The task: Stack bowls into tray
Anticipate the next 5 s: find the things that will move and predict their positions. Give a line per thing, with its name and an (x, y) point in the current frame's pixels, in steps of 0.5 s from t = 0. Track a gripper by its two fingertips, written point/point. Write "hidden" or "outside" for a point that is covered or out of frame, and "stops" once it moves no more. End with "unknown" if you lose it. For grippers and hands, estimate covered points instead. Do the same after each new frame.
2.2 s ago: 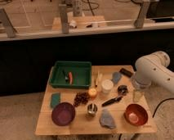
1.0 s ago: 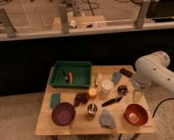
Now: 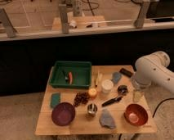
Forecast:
red bowl: (136, 115) (136, 115) (136, 115) (136, 115) (136, 115) (136, 115) (137, 117) (137, 118) (134, 115) (132, 112) (129, 113)
robot's right gripper: (134, 102)/(129, 82) (139, 105)/(134, 86) (139, 109)/(135, 91) (139, 111)/(135, 92) (140, 114)/(135, 96) (140, 116)/(134, 99) (136, 112)/(134, 106) (133, 109)/(133, 108) (133, 105)/(132, 104) (131, 103)/(131, 102) (128, 102)/(127, 101)

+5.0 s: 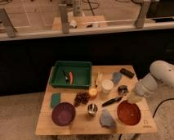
red bowl: (129, 113) (118, 114) (105, 108) (92, 105) (86, 108) (85, 109) (75, 108) (68, 109) (65, 111) (62, 114) (62, 113)
robot's right gripper: (128, 102)/(127, 101) (116, 103)/(116, 102) (101, 97)/(101, 96) (88, 94)/(87, 93) (79, 98)/(78, 97) (79, 98)/(78, 97) (69, 99)/(68, 98) (61, 100)/(60, 99) (60, 106)/(54, 101) (61, 111)/(48, 100) (61, 109)/(48, 98)

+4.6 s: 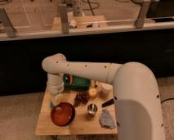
red bowl: (61, 114) (62, 112) (62, 112) (62, 112) (62, 112) (62, 112) (62, 112) (62, 112) (62, 113) (62, 111) (62, 108)
purple bowl: (63, 114) (63, 114) (63, 113) (63, 113) (63, 113) (63, 113) (63, 113) (63, 113) (63, 113) (63, 112) (62, 110)
robot's right gripper: (61, 111)/(48, 99) (62, 109)/(48, 97) (71, 112)/(56, 99) (73, 116)/(57, 102) (76, 119)/(59, 105) (77, 120)/(60, 106) (78, 120)/(61, 107) (78, 119)/(60, 109) (78, 120)/(61, 111) (76, 120)/(64, 113) (71, 116)/(68, 115)

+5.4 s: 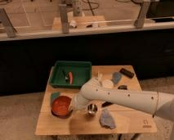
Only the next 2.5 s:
red bowl: (62, 106) (60, 101) (63, 95) (67, 80) (71, 76) (74, 71)
purple bowl: (62, 108) (60, 103) (62, 97) (66, 82) (70, 77) (74, 73)
robot's right gripper: (70, 113)/(69, 112) (69, 108)/(68, 108) (71, 103)/(70, 102) (74, 86)/(73, 86) (79, 78)/(78, 77) (80, 78)/(79, 77)

